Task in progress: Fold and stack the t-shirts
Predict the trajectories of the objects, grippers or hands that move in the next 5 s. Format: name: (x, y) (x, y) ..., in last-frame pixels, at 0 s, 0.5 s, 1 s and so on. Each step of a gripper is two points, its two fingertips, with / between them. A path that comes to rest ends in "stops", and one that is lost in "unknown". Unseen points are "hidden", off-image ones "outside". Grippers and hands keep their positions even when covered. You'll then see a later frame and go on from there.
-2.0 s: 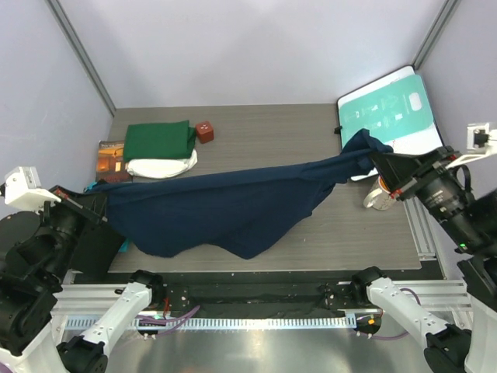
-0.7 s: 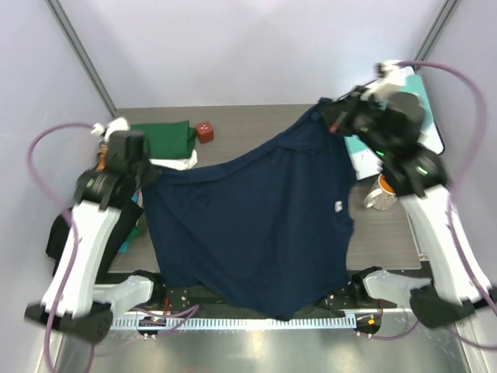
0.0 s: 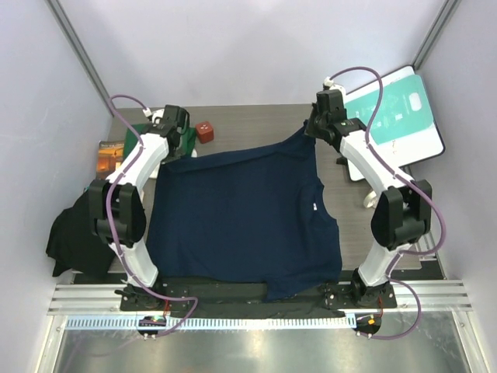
navy blue t-shirt: (247, 215) (245, 212) (288, 205) (278, 231) (267, 246) (262, 232) (259, 225) (258, 222) stops
robot's left gripper: (168, 160)/(168, 160) (159, 152)/(159, 152) (137, 170)/(138, 170) (107, 220)/(107, 220) (116, 192)/(116, 192) (161, 174)/(162, 174) (178, 164)/(178, 164) (180, 153)/(180, 153) (179, 150)/(179, 150) (177, 152)/(177, 152) (176, 152)/(176, 152)
robot's right gripper: (310, 129)/(310, 129) (335, 131)/(335, 131) (414, 151)/(414, 151) (450, 181)/(450, 181) (442, 142)/(442, 142) (331, 144)/(331, 144) (323, 132)/(323, 132) (318, 139)/(318, 139) (319, 133)/(319, 133) (311, 141)/(318, 143) (307, 140)/(316, 142)

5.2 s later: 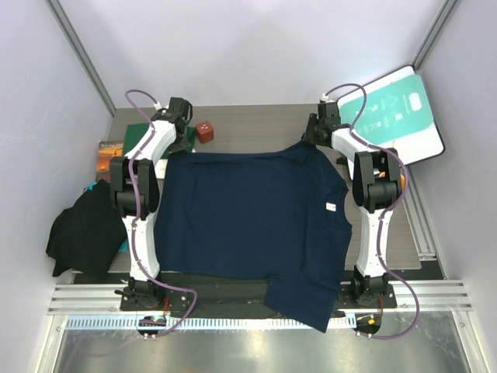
navy blue t-shirt: (257, 221) (257, 221) (257, 221) (257, 221) (256, 218) (255, 219) (254, 222) (253, 226) (253, 230) stops
robot's left gripper: (176, 152)/(176, 152) (176, 153)/(177, 153) (175, 154)/(181, 152) (180, 153)/(180, 153) (178, 149)/(179, 149) (172, 149)/(172, 148) (171, 156)/(171, 156) (166, 164)/(167, 164) (170, 180)/(171, 180) (169, 193)/(169, 193) (163, 195)/(163, 195)
robot's right gripper: (305, 139)/(314, 141) (309, 141)/(309, 141) (309, 137)/(309, 137) (309, 138)/(309, 138) (317, 125)/(317, 125) (323, 128)/(323, 128) (329, 142)/(330, 142) (331, 171)/(331, 171) (328, 197)/(328, 197) (325, 206)/(325, 206) (323, 212)/(323, 212)

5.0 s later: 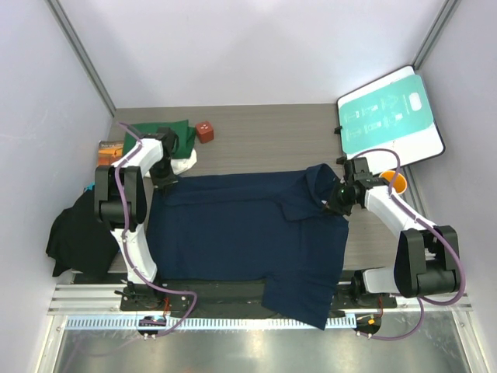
robot's left gripper: (163, 195)/(164, 195) (152, 195)/(162, 193) (171, 164)/(179, 162) (206, 181)/(212, 180) (208, 186)/(208, 186) (206, 186)/(206, 186) (201, 188)/(205, 187) (200, 189)/(204, 189) (202, 189)/(203, 189) (201, 192)/(201, 192) (191, 192)/(198, 191)
robot's right gripper: (323, 211)/(324, 211) (323, 215)/(327, 217) (320, 172)/(325, 175) (317, 175)/(324, 178) (321, 182)/(321, 182) (335, 181)/(335, 181) (339, 181)/(344, 184) (332, 160)/(338, 163) (324, 179)/(324, 179) (327, 178)/(327, 178) (329, 177)/(331, 177)

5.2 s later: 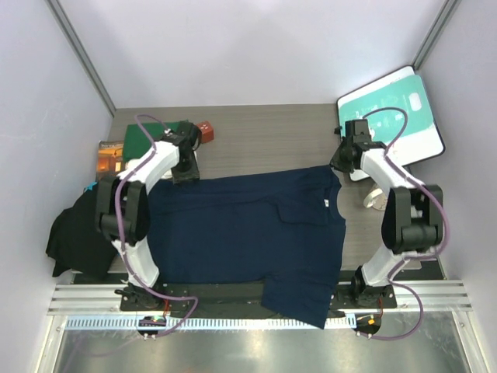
navy blue t-shirt: (251, 233) (251, 233) (251, 231) (252, 227) (253, 222) (255, 219) (256, 218) (256, 215) (256, 207) stops
robot's left gripper: (184, 185)/(194, 183) (185, 203)/(190, 202) (184, 206)/(187, 206) (181, 208)/(186, 208) (183, 201)/(189, 200) (178, 187)/(186, 186) (176, 192)/(184, 190) (184, 187)/(184, 187) (184, 177)/(184, 177) (178, 177)/(186, 175) (170, 161)/(179, 158)
robot's right gripper: (332, 166)/(334, 168) (316, 188)/(318, 189) (315, 185)/(316, 185) (316, 178)/(317, 179) (322, 171)/(323, 171) (326, 169)/(326, 169) (326, 169)/(329, 170) (314, 169)/(314, 169) (312, 158)/(312, 158) (314, 164)/(318, 165) (328, 151)/(335, 154)

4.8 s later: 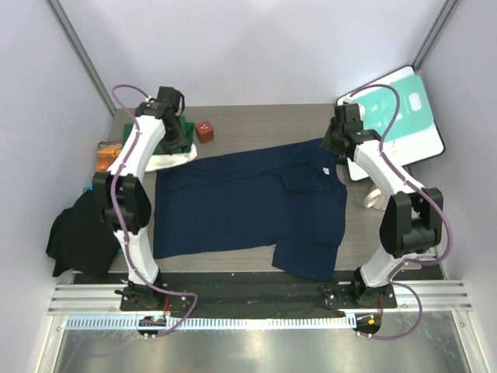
robot's left gripper: (173, 153)/(182, 150) (170, 198)/(179, 194) (173, 201)/(182, 197) (179, 199)/(188, 196) (183, 199)/(190, 195) (183, 199)/(190, 195) (183, 199)/(190, 195) (183, 202)/(190, 199) (183, 203)/(190, 200) (184, 205)/(191, 202) (185, 206)/(193, 203)
robot's right gripper: (324, 146)/(330, 148) (339, 203)/(346, 207) (332, 229)/(339, 235) (333, 243)/(339, 251) (342, 234)/(351, 243) (337, 240)/(346, 249) (336, 239)/(336, 239) (326, 207)/(326, 207) (302, 184)/(304, 186) (316, 180)/(327, 186) (325, 207)/(336, 214)

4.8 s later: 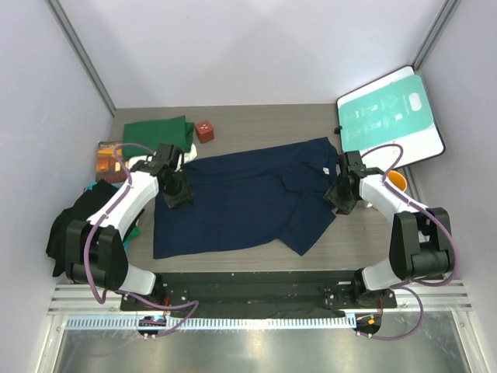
navy blue t-shirt: (249, 198) (249, 198) (249, 198) (248, 198) (247, 198) (246, 197) (245, 197) (246, 196) (249, 192) (252, 189) (254, 186)
robot's left gripper: (185, 206)/(192, 203) (186, 206)/(193, 203) (187, 207)/(194, 205) (181, 209)/(192, 205) (168, 244)/(178, 237) (156, 257)/(164, 250) (155, 256)/(163, 249) (158, 255)/(163, 250) (162, 249)/(162, 249) (157, 213)/(157, 212) (151, 213)/(151, 213)
robot's right gripper: (326, 204)/(336, 211) (331, 213)/(341, 220) (331, 215)/(332, 216) (331, 217)/(331, 217) (329, 197)/(329, 197) (321, 195)/(321, 195) (317, 194)/(317, 194) (316, 193)/(316, 193) (316, 192)/(316, 192) (319, 184)/(319, 184) (329, 175)/(329, 175)

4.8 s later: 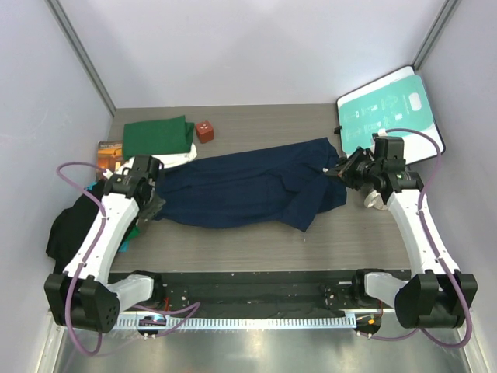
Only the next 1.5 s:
robot's left gripper: (153, 214)/(153, 214) (148, 213)/(148, 213) (154, 199)/(154, 199) (159, 196)/(159, 196)
robot's right gripper: (327, 174)/(327, 174) (336, 181)/(336, 181) (331, 164)/(331, 164) (327, 144)/(327, 144)

